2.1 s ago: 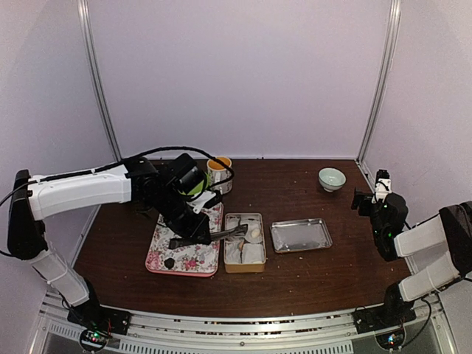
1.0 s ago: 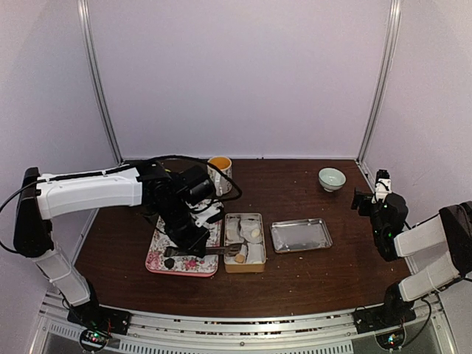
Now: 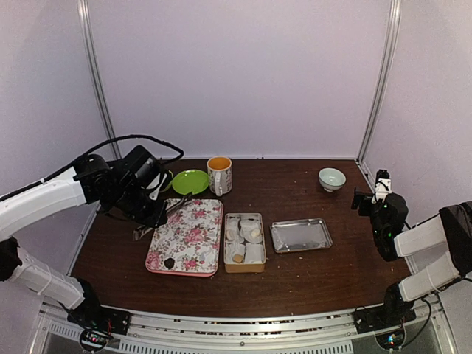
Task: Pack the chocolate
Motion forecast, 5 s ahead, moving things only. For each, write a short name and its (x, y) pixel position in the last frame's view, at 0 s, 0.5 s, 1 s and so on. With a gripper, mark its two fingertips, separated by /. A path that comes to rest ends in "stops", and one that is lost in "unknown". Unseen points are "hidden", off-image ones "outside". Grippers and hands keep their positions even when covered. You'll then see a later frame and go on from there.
metal tongs: (164, 215) (161, 220) (164, 228) (167, 234) (167, 239) stops
tin lid with bear print: (301, 235) (301, 235) (301, 235) (301, 235) (301, 235) (301, 235) (301, 235) (301, 235) (298, 231) (292, 224) (289, 208)
robot's left gripper: (161, 219)/(166, 221) (152, 227)/(157, 228) (156, 232)/(166, 233) (155, 236)/(171, 237) (149, 230)/(175, 231) (150, 215)/(173, 218) (148, 207)/(170, 212) stops
robot's right gripper: (356, 187)/(382, 189) (356, 187)/(382, 189) (356, 187)/(382, 189) (359, 166)/(386, 170) (355, 169)/(379, 178) (313, 205)/(331, 203) (277, 240)/(290, 223) (274, 255)/(282, 240) (273, 252)/(278, 244) (276, 248)/(277, 247) (283, 228)/(284, 228)

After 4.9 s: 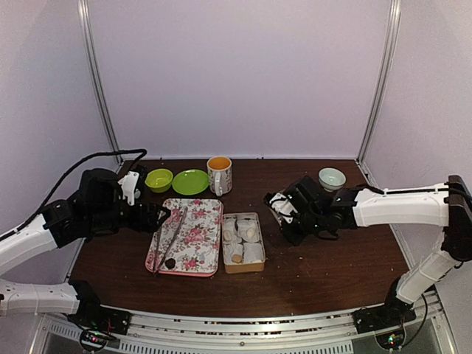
tin lid with bear print: (292, 209) (272, 204) (254, 214) (248, 218) (246, 224) (251, 213) (248, 184) (247, 172) (251, 172) (257, 175) (262, 177)
robot's left gripper: (148, 206)/(170, 212) (160, 181)/(179, 196) (206, 175)/(206, 209) (234, 196)/(226, 226) (233, 214)/(231, 218) (234, 206)/(233, 211) (229, 169)/(229, 172) (228, 156)/(228, 157) (230, 156)/(230, 157) (226, 149)/(225, 150) (204, 148)/(216, 156)
robot's right gripper: (283, 228)/(284, 228) (269, 216)/(269, 216) (269, 233)/(269, 233) (269, 238)/(269, 238) (269, 240)/(269, 240) (274, 225)/(273, 205) (293, 200)/(302, 172) (276, 173)/(286, 159) (268, 175)/(275, 166) (273, 164)/(274, 161) (273, 170)/(273, 169)

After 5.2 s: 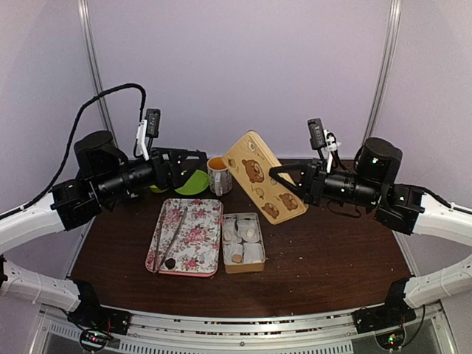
tin lid with bear print: (264, 178) (247, 207) (239, 217) (234, 224) (236, 228) (238, 232) (241, 236) stops
robot's left gripper: (188, 153)/(206, 156) (184, 200)/(205, 203) (179, 223)/(201, 218) (190, 237)/(206, 232) (205, 238)/(216, 234) (215, 242)/(224, 238) (219, 241)/(226, 238) (221, 239)/(228, 236) (219, 237)/(228, 233) (209, 232)/(224, 226) (187, 217)/(205, 212)
robot's right gripper: (271, 171)/(271, 170) (247, 196)/(247, 196) (244, 203)/(245, 204) (241, 213)/(242, 214) (246, 220)/(247, 221) (248, 221)/(249, 223) (252, 216)/(258, 220) (256, 213)/(271, 217) (259, 220)/(276, 223) (259, 215)/(282, 218) (286, 170)/(307, 182)

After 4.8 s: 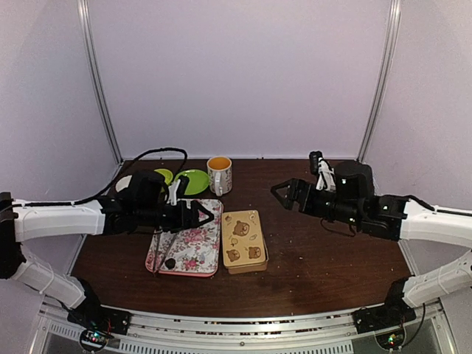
robot's left gripper: (196, 222)/(213, 217) (167, 217)/(186, 213) (158, 224)/(177, 220) (167, 236)/(184, 232) (179, 247)/(197, 242) (182, 249)/(200, 245) (192, 260)/(207, 257) (206, 262)/(217, 260) (218, 262)/(228, 259) (216, 261)/(228, 257) (211, 257)/(226, 252)
robot's right gripper: (272, 190)/(295, 197) (318, 142)/(331, 162) (334, 148)/(341, 168) (308, 184)/(321, 196) (287, 210)/(306, 217) (277, 219)/(297, 223) (274, 222)/(294, 225) (265, 242)/(282, 242) (256, 251)/(271, 252) stops

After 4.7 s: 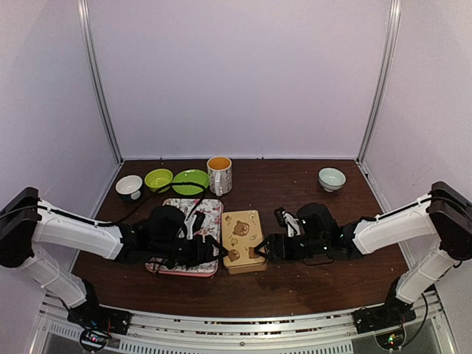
tin lid with bear print: (243, 238) (242, 238) (241, 238) (242, 239) (242, 238) (241, 237) (241, 237) (241, 237) (241, 242) (242, 253) (244, 256)
tan tin box with paper cups: (245, 243) (244, 243) (243, 243) (242, 243) (242, 243) (241, 242) (241, 242) (241, 242) (241, 247) (242, 257) (244, 261)
robot's left gripper: (212, 258)/(227, 253) (212, 257)/(225, 253) (220, 258)/(229, 256) (222, 257)/(229, 255) (221, 253)/(228, 251) (219, 248)/(229, 246) (210, 230)/(225, 228) (216, 229)/(227, 226) (223, 224)/(230, 223) (234, 230)/(240, 228) (238, 233)/(244, 232)
robot's right gripper: (255, 252)/(271, 252) (254, 253)/(269, 253) (252, 259)/(264, 260) (253, 259)/(263, 260) (254, 258)/(260, 259) (260, 244)/(275, 246) (255, 211)/(270, 213) (243, 214)/(255, 215) (246, 216)/(252, 217) (261, 233)/(266, 234) (265, 236)/(268, 237)

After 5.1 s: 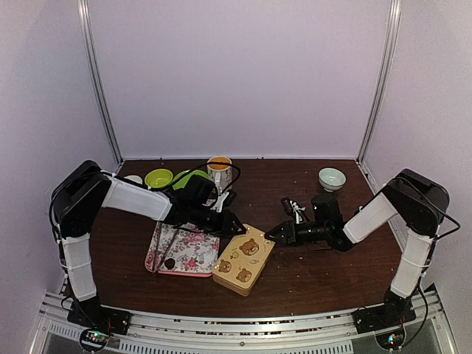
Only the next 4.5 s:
metal tongs: (167, 239) (167, 239) (166, 239) (164, 237) (159, 233) stops
dark round chocolate: (170, 263) (170, 263) (169, 263) (167, 262) (161, 258) stops
robot's left gripper: (239, 233)/(245, 232) (241, 231)/(246, 230) (247, 233)/(251, 232) (248, 233)/(251, 233) (254, 232)/(257, 232) (255, 238)/(263, 238) (248, 226)/(258, 226) (245, 239)/(255, 240) (247, 242)/(257, 242) (253, 241)/(258, 241)
robot's right gripper: (265, 236)/(268, 237) (265, 237)/(268, 237) (269, 243)/(273, 243) (268, 244)/(272, 244) (269, 246)/(273, 246) (277, 241)/(286, 241) (266, 234)/(277, 234) (259, 235)/(268, 237) (258, 236)/(266, 238) (257, 234)/(262, 236)

